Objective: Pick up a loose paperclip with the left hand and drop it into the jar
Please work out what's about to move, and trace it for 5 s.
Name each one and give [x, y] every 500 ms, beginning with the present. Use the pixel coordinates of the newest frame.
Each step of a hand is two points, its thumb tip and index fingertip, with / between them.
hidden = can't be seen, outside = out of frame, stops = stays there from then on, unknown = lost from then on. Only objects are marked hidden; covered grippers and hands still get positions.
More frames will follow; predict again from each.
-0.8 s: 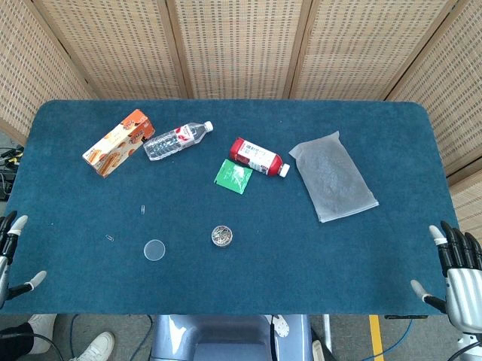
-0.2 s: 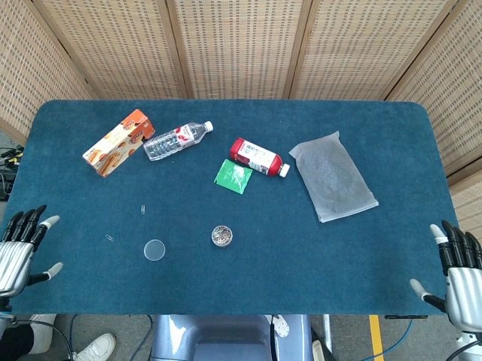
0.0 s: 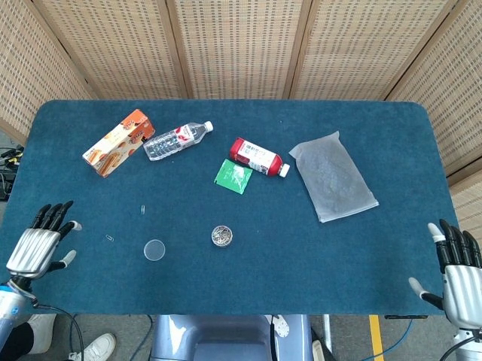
silver paperclip: [110, 238] [110, 238] [110, 238] [110, 238] [110, 238] [110, 240] [110, 241] [109, 241] [110, 238] [151, 228] [203, 230]
left robot hand: [75, 252]/[80, 228] [91, 244]/[98, 228] [103, 242]/[109, 231] [104, 245]/[110, 235] [105, 245]/[109, 237] [106, 243]/[109, 238] [107, 243]/[109, 240] [108, 242]/[109, 240] [108, 239]/[109, 236] [148, 229]/[150, 226] [200, 230]/[202, 228]
right robot hand: [410, 279]/[430, 224] [409, 279]/[426, 225] [407, 279]/[423, 225] [406, 280]/[422, 225] [405, 281]/[421, 226] [404, 281]/[419, 226] [402, 281]/[418, 226] [402, 281]/[417, 226] [403, 281]/[418, 226] [405, 279]/[422, 225] [406, 278]/[423, 222]

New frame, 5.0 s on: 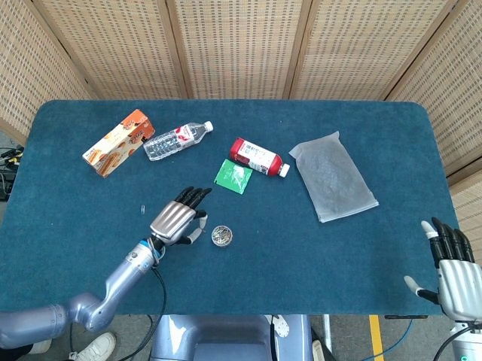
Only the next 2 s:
silver paperclip: [203, 230] [219, 235] stops
left robot hand: [200, 230]/[202, 228] [215, 235]/[217, 232] [205, 233]/[214, 206] [175, 233]/[188, 184] [93, 234]/[90, 179]

